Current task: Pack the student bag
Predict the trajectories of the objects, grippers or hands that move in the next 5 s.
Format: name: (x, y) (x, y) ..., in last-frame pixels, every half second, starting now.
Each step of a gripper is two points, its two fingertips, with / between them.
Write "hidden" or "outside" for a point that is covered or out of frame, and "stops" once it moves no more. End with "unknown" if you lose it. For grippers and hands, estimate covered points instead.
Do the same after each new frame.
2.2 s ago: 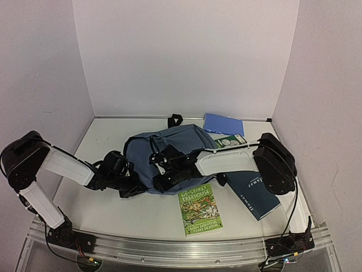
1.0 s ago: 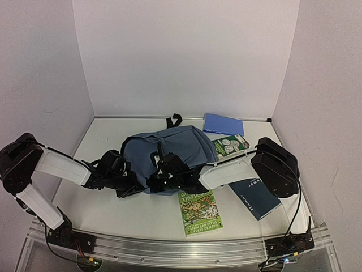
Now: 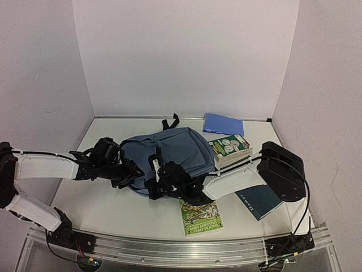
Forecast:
robot's left gripper: (134, 181)/(143, 174) (144, 180)/(149, 176) (149, 178)/(149, 178) (148, 178)/(148, 178) (145, 179)/(146, 179) (144, 180)/(145, 180) (139, 179)/(139, 179) (140, 177)/(146, 174) (146, 176)/(155, 181) (144, 176)/(152, 185) (148, 183)/(154, 192)
robot's right gripper: (146, 184)/(147, 184) (146, 184)/(147, 184) (147, 184)/(147, 183) (144, 186)/(156, 182) (169, 177)/(190, 175) (197, 169)/(217, 172) (206, 171)/(207, 171) (208, 169)/(209, 169) (207, 164)/(207, 164) stops

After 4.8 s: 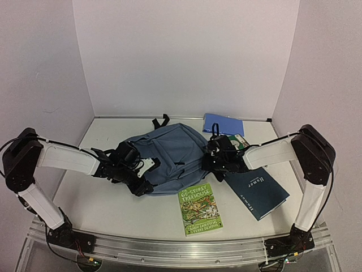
blue backpack: (166, 160) (165, 160) (162, 161) (159, 162) (157, 164) (157, 165) (158, 167) (159, 168) (159, 169) (162, 170) (165, 170)
green Treehouse book: (200, 209) (200, 209) (200, 209) (201, 209) (201, 210) (202, 210) (203, 210) (204, 211) (205, 211) (207, 212) (211, 213)
robot's left gripper: (145, 182)/(152, 191) (152, 185)/(156, 192) (160, 191)/(161, 192) (163, 179)/(170, 183) (113, 155)/(128, 150) (104, 162)/(114, 159) (123, 177)/(124, 176) (118, 179)/(132, 173) (108, 167)/(125, 161) (125, 186)/(136, 182) (144, 201)/(150, 200)
robot's right gripper: (205, 163)/(205, 163) (204, 162)/(205, 162) (204, 161)/(204, 161) (195, 154)/(205, 156) (192, 163)/(204, 167) (193, 174)/(200, 177) (192, 160)/(194, 160) (193, 148)/(206, 149) (178, 168)/(188, 169) (183, 184)/(193, 186) (191, 172)/(199, 174)

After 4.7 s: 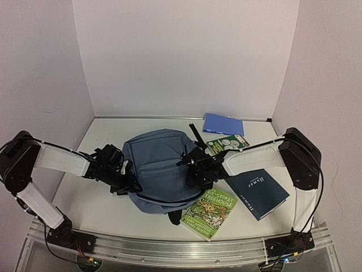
blue backpack: (163, 171) (166, 170) (169, 170) (171, 170) (171, 170) (170, 169) (167, 171) (163, 173) (161, 174) (159, 174) (157, 173)
robot's left gripper: (135, 192)/(142, 190) (142, 199)/(152, 198) (142, 155)/(160, 159) (159, 152)/(173, 161) (173, 161)/(177, 165) (167, 160)/(168, 160) (164, 162)/(164, 162) (163, 168)/(163, 168) (163, 168)/(163, 168) (163, 168)/(163, 169) (158, 166)/(158, 166)
robot's right gripper: (188, 180)/(199, 183) (192, 170)/(198, 171) (200, 166)/(201, 166) (206, 166)/(206, 166) (206, 166)/(206, 167) (210, 173)/(211, 173) (203, 165)/(211, 167) (195, 165)/(200, 165) (196, 164)/(200, 164) (199, 166)/(199, 166) (204, 168)/(205, 168)

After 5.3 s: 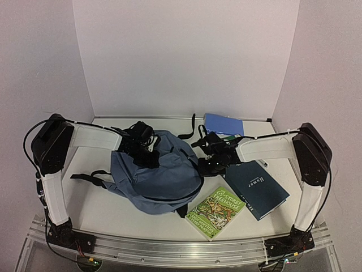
blue backpack: (156, 173) (153, 171) (151, 167) (155, 163) stops
robot's left gripper: (157, 166)/(157, 166) (153, 164)/(154, 164) (154, 162)/(154, 162) (157, 158)/(158, 158) (149, 138)/(162, 138) (129, 169)/(141, 165) (133, 184)/(144, 181) (137, 190)/(146, 188) (142, 193)/(145, 192) (142, 188)/(142, 188) (141, 187)/(141, 187)
robot's right gripper: (204, 172)/(204, 172) (199, 183)/(199, 183) (181, 195)/(182, 195) (159, 192)/(159, 192) (150, 189)/(150, 189) (146, 188)/(163, 185) (175, 177)/(192, 177) (175, 175)/(192, 176) (175, 175)/(192, 176) (181, 185)/(195, 189) (178, 189)/(188, 193)

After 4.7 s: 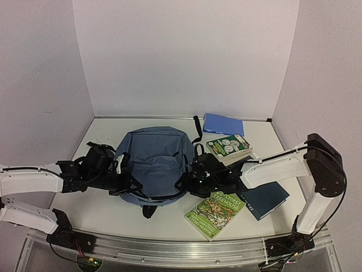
robot's left gripper: (141, 187)/(141, 187) (139, 188)/(143, 186) (139, 194)/(146, 191) (144, 196)/(149, 194) (148, 198)/(148, 198) (139, 189)/(139, 189) (141, 189)/(149, 187) (146, 193)/(155, 190) (155, 195)/(159, 193) (155, 198)/(156, 198) (152, 196)/(152, 196)
robot's right gripper: (177, 185)/(190, 189) (180, 190)/(186, 192) (182, 189)/(183, 190) (182, 188)/(183, 189) (182, 188)/(183, 188) (185, 186)/(185, 187) (186, 186)/(186, 186) stops

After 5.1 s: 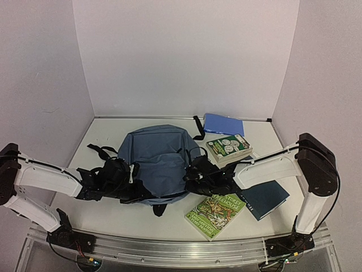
robot's left gripper: (149, 195)/(150, 195) (153, 192)/(158, 191) (136, 184)/(148, 179) (128, 192)/(140, 184) (129, 197)/(140, 190) (136, 189)/(137, 189) (139, 187)/(140, 187) (124, 179)/(134, 176) (128, 176)/(138, 175) (135, 178)/(145, 177) (136, 189)/(145, 186)
robot's right gripper: (191, 184)/(191, 184) (192, 182)/(197, 184) (163, 170)/(177, 167) (151, 194)/(159, 190) (152, 195)/(153, 194) (148, 194)/(149, 193) (140, 182)/(140, 182) (138, 173)/(139, 173) (138, 170)/(148, 170) (163, 165)/(173, 167) (172, 164)/(183, 166)

